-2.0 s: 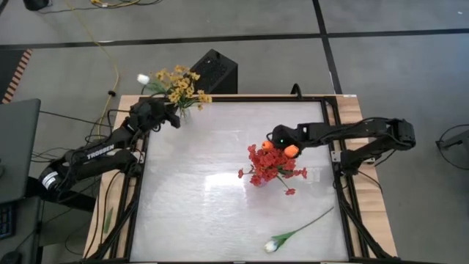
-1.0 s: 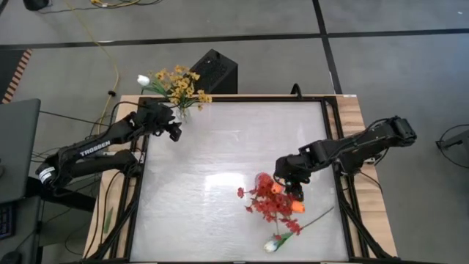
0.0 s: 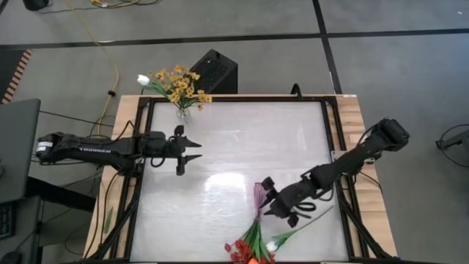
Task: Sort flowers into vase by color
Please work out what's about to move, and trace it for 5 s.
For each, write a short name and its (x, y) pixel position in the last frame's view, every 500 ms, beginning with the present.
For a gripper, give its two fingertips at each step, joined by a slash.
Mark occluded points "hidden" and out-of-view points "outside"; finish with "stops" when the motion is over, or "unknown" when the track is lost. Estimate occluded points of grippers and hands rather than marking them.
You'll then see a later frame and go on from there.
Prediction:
purple vase with red and orange flowers: (256, 229) (256, 229) (256, 229) (256, 232) (256, 193) (283, 161) (275, 163) (267, 164) (271, 162) stops
robot's left gripper: (202, 147)/(202, 155) (201, 143)/(202, 151) (200, 144)/(201, 152) (200, 143)/(201, 151) (199, 141)/(201, 149) (199, 139)/(201, 147) stops
robot's right gripper: (264, 214)/(260, 208) (266, 214)/(257, 209) (264, 212)/(255, 207) (269, 211)/(263, 207) (276, 192)/(272, 186) (276, 169)/(275, 162) (270, 172)/(268, 165) (265, 175)/(263, 168) (264, 176)/(262, 160) (267, 178)/(264, 164) (272, 178)/(269, 164)

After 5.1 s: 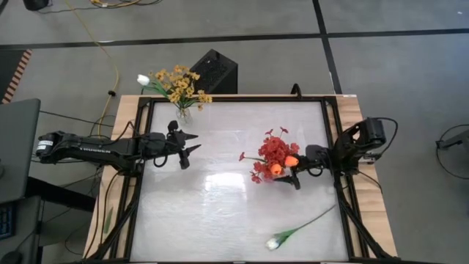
white tulip: (294, 231) (294, 231) (294, 231) (294, 231) (294, 231) (295, 228) (334, 149) (307, 107) (261, 80) (215, 53) (207, 63)
robot's left gripper: (198, 137)/(201, 144) (197, 133)/(200, 140) (198, 134)/(200, 141) (199, 138)/(201, 146) (200, 142)/(201, 150) (200, 142)/(201, 150) (200, 142)/(202, 150) (197, 146)/(198, 154) (178, 140)/(183, 145) (177, 140)/(181, 145) (174, 136)/(179, 141)
robot's right gripper: (272, 180)/(269, 165) (279, 183)/(275, 168) (291, 194)/(285, 179) (302, 227)/(300, 213) (304, 235)/(302, 221) (305, 231)/(305, 231) (303, 180)/(303, 179) (276, 76)/(276, 75) (233, 62)/(233, 62) (210, 62)/(210, 62) (202, 70)/(202, 70)

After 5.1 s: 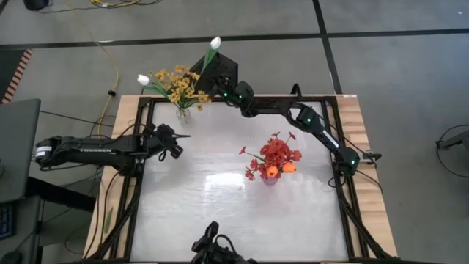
white tulip: (206, 65) (202, 70) (198, 75) (195, 79) (195, 82) (194, 86) (194, 90) (194, 95) (195, 99) stops
robot's left gripper: (172, 133)/(177, 137) (173, 126)/(179, 131) (173, 126)/(178, 131) (174, 127)/(179, 132) (174, 127)/(179, 132) (174, 127)/(179, 132) (174, 127)/(179, 132) (174, 130)/(178, 135) (181, 135)/(185, 141) (189, 142)/(191, 150) (187, 144)/(189, 151)
robot's right gripper: (200, 73)/(200, 73) (196, 78)/(196, 78) (194, 81)/(194, 81) (191, 89)/(191, 89) (188, 96)/(188, 96) (187, 100)/(188, 97) (188, 102)/(188, 96) (199, 106)/(200, 101) (233, 103)/(234, 96) (261, 114)/(261, 111) (276, 129)/(276, 128)

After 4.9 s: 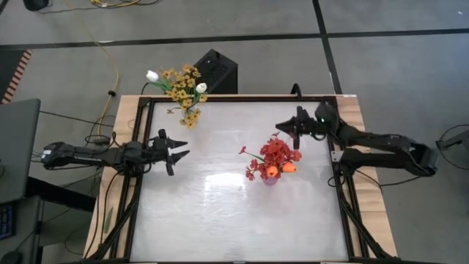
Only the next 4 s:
robot's right gripper: (274, 126)/(274, 124) (279, 138)/(279, 138) (286, 147)/(286, 147) (291, 143)/(291, 141) stops

